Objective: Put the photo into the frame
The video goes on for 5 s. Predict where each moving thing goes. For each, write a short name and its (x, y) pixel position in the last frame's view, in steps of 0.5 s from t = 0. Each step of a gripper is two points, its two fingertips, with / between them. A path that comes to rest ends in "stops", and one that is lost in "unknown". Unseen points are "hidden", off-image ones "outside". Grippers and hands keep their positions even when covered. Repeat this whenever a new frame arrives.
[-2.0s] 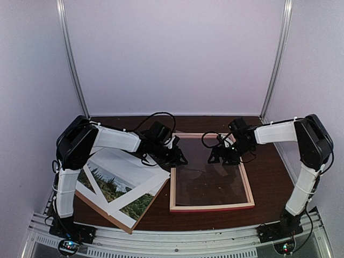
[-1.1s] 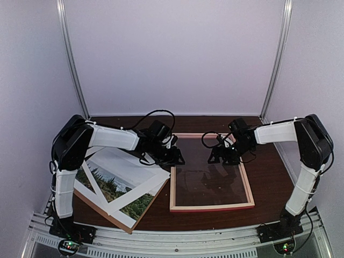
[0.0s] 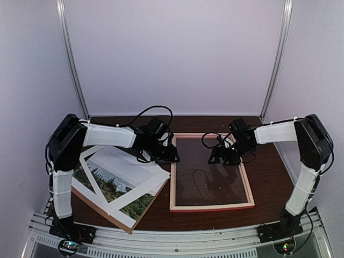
robot's left gripper: (170, 161)/(179, 161) (165, 156)/(175, 156) (161, 144)/(170, 146) (160, 141)/(170, 144) (161, 142)/(170, 145) (162, 146)/(171, 149) (161, 145)/(173, 147) (162, 144)/(175, 147) (162, 145)/(174, 148) (161, 144)/(174, 148) (161, 139)/(174, 142)
robot's right gripper: (209, 163)/(223, 165) (208, 160)/(223, 162) (218, 150)/(236, 150) (232, 151)/(247, 150) (236, 156)/(244, 156) (236, 159)/(242, 160) stops

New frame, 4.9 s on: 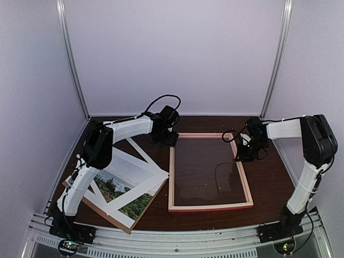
robot's left gripper: (161, 140)/(174, 143) (161, 136)/(173, 139) (159, 138)/(171, 141) (158, 148)/(171, 152) (159, 147)/(172, 150) (161, 153)/(174, 157) (161, 158)/(174, 163) (160, 164)/(173, 169) (159, 172)/(172, 178) (157, 180)/(170, 188) (158, 162)/(171, 170)
robot's right gripper: (236, 160)/(240, 160) (235, 160)/(240, 160) (236, 160)/(240, 160) (235, 159)/(239, 160) (238, 159)/(241, 160) (238, 159)/(241, 160) (238, 159)/(241, 160) (238, 159)/(241, 160) (238, 159)/(240, 160) (238, 160)/(240, 160) (245, 159)/(247, 160)

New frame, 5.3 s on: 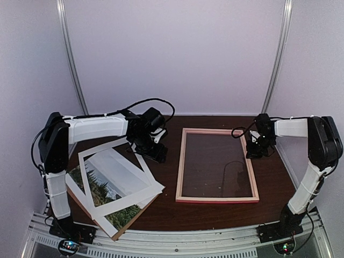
wooden picture frame: (215, 163) (214, 165) (210, 167) (206, 168) (205, 168) (205, 168) (205, 168) (204, 168) (206, 168) (207, 168) (211, 166)
robot's left gripper: (150, 156)/(164, 161) (135, 146)/(149, 149) (158, 139)/(172, 141) (162, 142)/(175, 146) (160, 140)/(172, 145) (160, 137)/(172, 143) (159, 136)/(171, 140) (158, 136)/(171, 139) (156, 127)/(171, 129) (136, 135)/(152, 138) (104, 155)/(122, 157)
robot's right gripper: (247, 157)/(249, 157) (246, 158)/(249, 158) (240, 159)/(243, 159) (236, 159)/(239, 159) (236, 159)/(238, 159) (236, 159)/(238, 159) (236, 159)/(238, 159) (235, 159)/(238, 159) (235, 160)/(239, 160) (237, 159)/(240, 159) (239, 153)/(248, 154)

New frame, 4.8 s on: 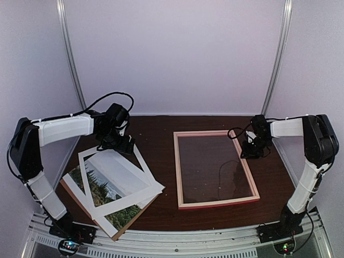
white mat border: (116, 172) (116, 172) (116, 172) (118, 171) (120, 171) (122, 170) (125, 166) (125, 165) stops
robot's left gripper: (114, 147)/(132, 151) (91, 165)/(110, 162) (81, 172)/(98, 164) (79, 177)/(94, 168) (84, 176)/(97, 167) (89, 172)/(101, 164) (94, 170)/(104, 162) (95, 169)/(105, 161) (99, 169)/(105, 165) (100, 170)/(104, 168) (101, 169)/(103, 168)
robot's right gripper: (241, 157)/(247, 157) (218, 142)/(231, 141) (168, 149)/(179, 148) (150, 160)/(160, 160) (148, 157)/(156, 158) (149, 161)/(157, 163) (151, 160)/(157, 163) (152, 160)/(157, 162) (152, 160)/(157, 162) (152, 160)/(156, 162) (152, 159)/(159, 162)

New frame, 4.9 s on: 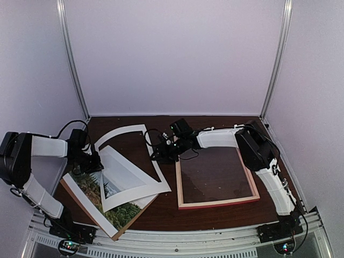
white mat border: (127, 164) (130, 165) (133, 165) (133, 165) (133, 164) (132, 163) (156, 163) (182, 163) (206, 163) (211, 163) (214, 164)
robot's left gripper: (101, 169)/(103, 168) (102, 168)/(104, 167) (103, 168)/(105, 167) (103, 168)/(105, 167) (103, 168)/(105, 167) (103, 168)/(106, 167) (101, 169)/(109, 164) (102, 160)/(112, 154) (110, 154)/(124, 150) (113, 156)/(127, 151) (114, 156)/(129, 152)
robot's right gripper: (151, 158)/(158, 162) (156, 156)/(165, 159) (157, 155)/(166, 157) (156, 155)/(163, 158) (159, 156)/(162, 158) (159, 153)/(160, 154) (162, 149)/(163, 149) (194, 141)/(194, 141) (237, 150)/(237, 150) (245, 155)/(245, 155) (243, 155)/(243, 155)

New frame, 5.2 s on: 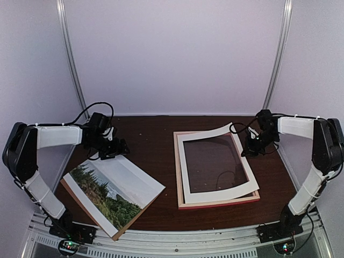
robot's left gripper: (115, 156)/(129, 152) (116, 156)/(130, 152) (116, 156)/(131, 153) (116, 156)/(131, 153) (114, 154)/(130, 150) (114, 154)/(130, 150) (114, 154)/(130, 150) (113, 155)/(130, 151) (105, 158)/(122, 154) (90, 169)/(107, 163) (80, 180)/(98, 172)
robot's right gripper: (242, 155)/(242, 155) (241, 157)/(241, 157) (241, 157)/(242, 158) (240, 158)/(242, 159) (240, 158)/(242, 158) (240, 158)/(242, 159) (238, 158)/(244, 160) (239, 159)/(247, 161) (226, 153)/(236, 154) (172, 156)/(182, 154) (145, 166)/(156, 163)

